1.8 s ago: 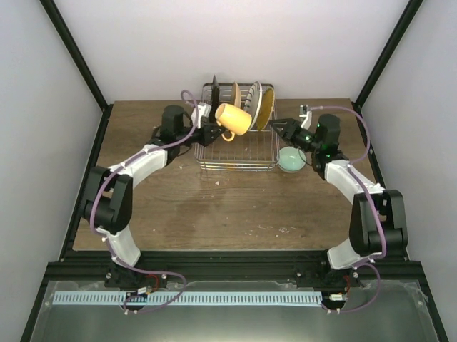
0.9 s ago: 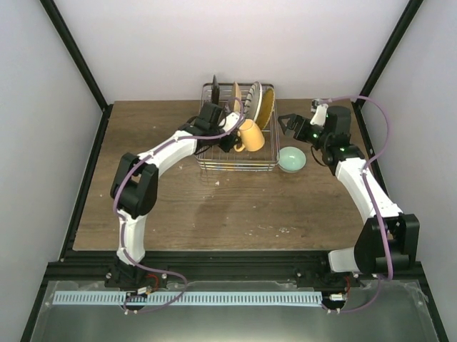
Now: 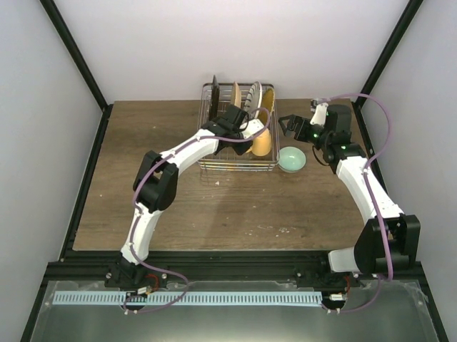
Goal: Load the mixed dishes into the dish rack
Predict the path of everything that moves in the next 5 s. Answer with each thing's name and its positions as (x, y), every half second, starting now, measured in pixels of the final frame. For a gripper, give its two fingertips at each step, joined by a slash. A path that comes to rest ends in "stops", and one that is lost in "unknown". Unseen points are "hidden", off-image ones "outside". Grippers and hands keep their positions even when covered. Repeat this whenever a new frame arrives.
pale green bowl: (291, 159) (291, 159) (291, 159) (291, 159) (291, 159) (290, 159) (289, 159) (306, 155) (297, 143) (278, 140) (264, 137)
robot's left gripper: (247, 141)/(249, 143) (245, 138)/(249, 144) (239, 133)/(251, 149) (223, 114)/(241, 132) (213, 124)/(233, 140) (212, 124)/(232, 140) (210, 123)/(230, 139) (207, 124)/(227, 138) (220, 128)/(236, 140) (230, 131)/(241, 141) (238, 132)/(245, 140)
robot's right gripper: (280, 120)/(300, 125) (280, 120)/(300, 125) (279, 120)/(299, 125) (286, 133)/(308, 140) (297, 157)/(314, 163) (296, 167)/(309, 171) (300, 160)/(301, 161) (320, 160)/(321, 160) (304, 141)/(305, 141) (279, 141)/(279, 142) (262, 139)/(262, 139)

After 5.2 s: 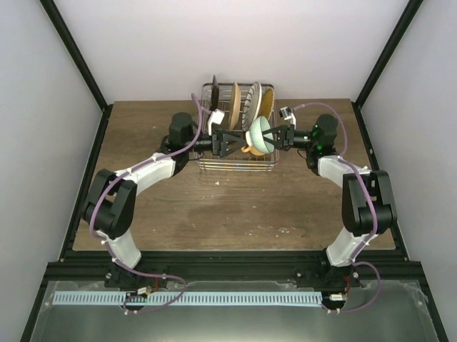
pale green bowl: (260, 135) (256, 135) (253, 134) (250, 132) (249, 130) (248, 129) (249, 128) (250, 128) (251, 127) (250, 128) (246, 131)
robot's left gripper: (240, 136)/(246, 142) (242, 132)/(244, 138) (243, 134)/(243, 137) (241, 130)/(241, 132) (241, 129)/(240, 131) (241, 129)/(240, 131) (242, 129)/(241, 131) (241, 129)/(241, 130) (241, 129)/(241, 130) (242, 130)/(242, 131) (237, 131)/(237, 132)
robot's right gripper: (259, 136)/(259, 136) (251, 138)/(251, 138) (250, 137)/(250, 137) (247, 134)/(247, 134) (246, 133)/(246, 133) (246, 131)/(245, 132) (248, 132)/(247, 132) (247, 131)/(247, 132) (247, 131)/(247, 132) (250, 130)/(249, 133) (256, 127)/(254, 130)

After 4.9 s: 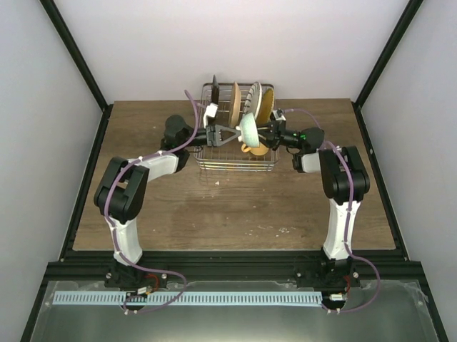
pale green bowl: (248, 130) (240, 133) (235, 132) (231, 133) (228, 135) (224, 142) (221, 147) (221, 149) (220, 152) stops
robot's left gripper: (240, 132)/(239, 132) (228, 131)/(228, 132) (223, 131)/(228, 134) (216, 126)/(223, 130) (215, 133)/(223, 137) (210, 134)/(219, 140) (212, 142)/(220, 149) (211, 143)/(220, 150) (210, 140)/(223, 150) (209, 124)/(226, 137) (146, 87)/(176, 94)
robot's right gripper: (253, 128)/(252, 132) (266, 128)/(264, 131) (270, 128)/(270, 130) (273, 130)/(273, 131) (276, 132)/(276, 133) (279, 133)/(279, 134) (279, 134)/(279, 135) (279, 134)/(279, 135) (279, 134)/(279, 135) (279, 132)/(280, 134) (285, 111)/(299, 115)

